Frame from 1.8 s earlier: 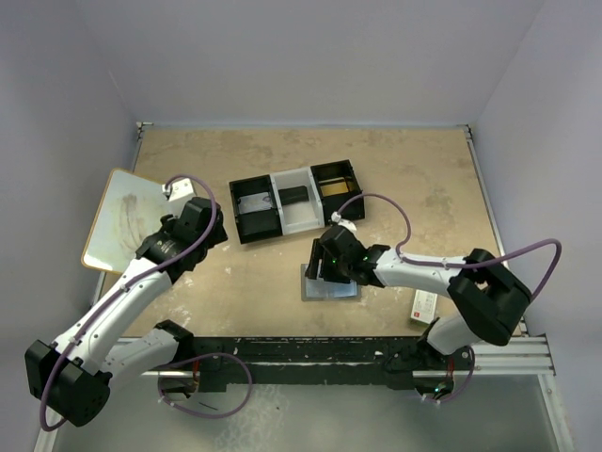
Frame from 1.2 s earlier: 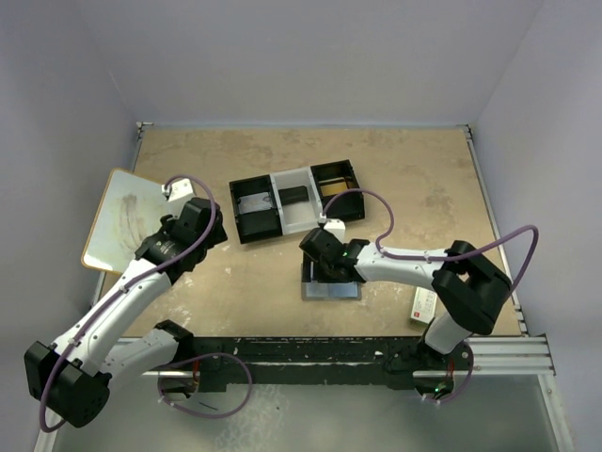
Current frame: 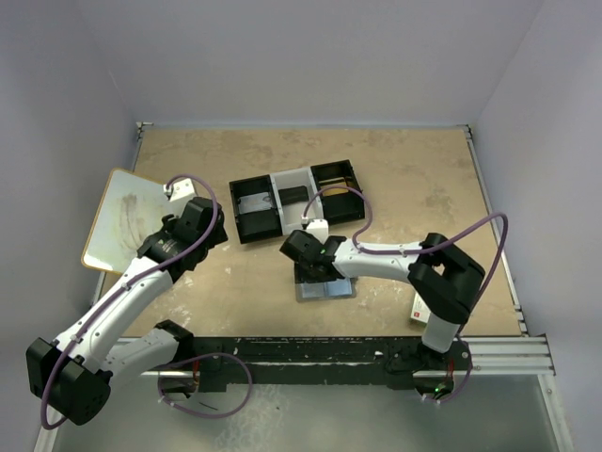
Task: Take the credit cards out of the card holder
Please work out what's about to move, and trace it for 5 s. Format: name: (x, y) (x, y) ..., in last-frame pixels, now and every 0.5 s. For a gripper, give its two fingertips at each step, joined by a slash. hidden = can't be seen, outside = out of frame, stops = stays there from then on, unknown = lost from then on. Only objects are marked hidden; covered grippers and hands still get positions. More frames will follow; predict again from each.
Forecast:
grey card holder with blue sleeves: (325, 282) (324, 281) (320, 281) (319, 281) (319, 281) (320, 281) (322, 282) (323, 284) (318, 284) (308, 283) (304, 282)
silver credit card with black stripe: hidden hidden hidden hidden hidden hidden hidden (332, 285) (326, 287) (313, 290) (305, 290)
robot's left gripper: (192, 238)/(216, 229) (225, 246)/(246, 240) (288, 275)/(303, 274) (298, 286)/(305, 285) (303, 288)/(308, 288) (311, 286)/(313, 286) (322, 280)/(327, 281) (326, 289)/(339, 291) (295, 299)/(306, 298) (291, 276)/(295, 275) (274, 273)/(280, 271)
robot's right gripper: (303, 277)/(321, 275) (306, 273)/(321, 275) (303, 273)/(317, 276) (303, 273)/(317, 275) (303, 273)/(316, 276) (305, 273)/(323, 276) (333, 253)/(356, 261) (345, 257)/(366, 265) (336, 267)/(353, 271) (325, 294)/(333, 296) (314, 275)/(325, 274)

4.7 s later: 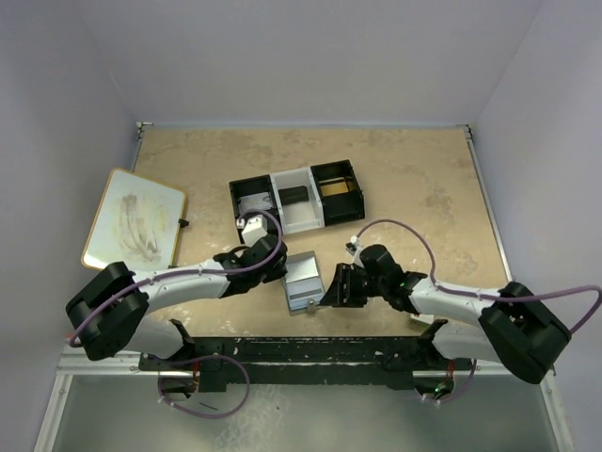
grey card holder with blue sleeves: (303, 282) (306, 282) (308, 283) (312, 284) (317, 284) stops
silver credit card with black stripe: (305, 290) (306, 290) (307, 290) (308, 289) (310, 286) (310, 284) (309, 283) (310, 283) stops
robot's left gripper: (280, 267)/(284, 266) (271, 284)/(279, 281) (288, 308)/(297, 307) (291, 308)/(300, 303) (292, 292)/(298, 289) (289, 291)/(296, 289) (283, 282)/(291, 280) (307, 281)/(310, 281) (299, 283)/(301, 283) stops
robot's right gripper: (321, 301)/(331, 303) (298, 264)/(306, 260) (303, 276)/(312, 273) (317, 292)/(324, 293) (315, 288)/(323, 289) (315, 285)/(321, 287) (317, 286)/(318, 286) (318, 285)/(319, 286) (318, 284)/(320, 286) (317, 285)/(318, 285) (331, 279)/(331, 280)

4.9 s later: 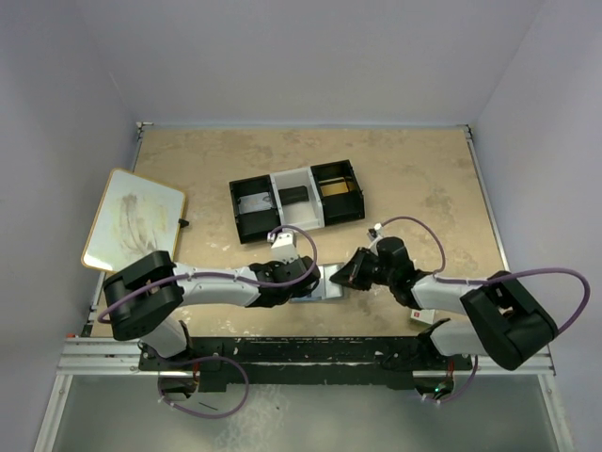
silver credit card with black stripe: (315, 282) (315, 282) (317, 282) (325, 280) (337, 265) (335, 225) (297, 192) (265, 195) hidden hidden hidden
robot's left gripper: (301, 283)/(303, 283) (302, 283)/(303, 282) (302, 283)/(303, 282) (301, 283)/(303, 282) (299, 282)/(300, 282) (267, 251)/(283, 247) (174, 231)/(196, 218) (155, 232)/(179, 216) (148, 232)/(171, 215) stops
robot's right gripper: (330, 278)/(330, 278) (324, 280)/(328, 282) (318, 280)/(320, 281) (319, 280)/(319, 280) (337, 271)/(337, 271) (345, 233)/(345, 233) (311, 196)/(311, 196) (268, 185)/(268, 185) (254, 193)/(254, 193) (257, 193)/(257, 193) (259, 196)/(259, 196)

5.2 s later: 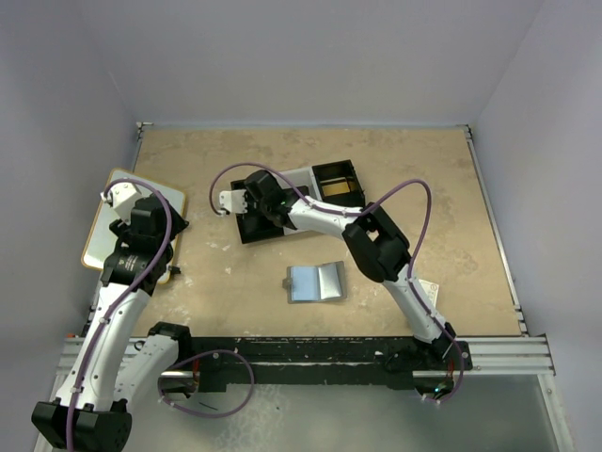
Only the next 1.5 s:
robot's left gripper: (147, 233)/(171, 215) (147, 233)/(171, 215) (146, 234)/(170, 216) (126, 226)/(153, 205)
robot's right gripper: (260, 200)/(260, 193) (259, 207)/(259, 194) (299, 156)/(324, 138) (390, 179)/(425, 182)

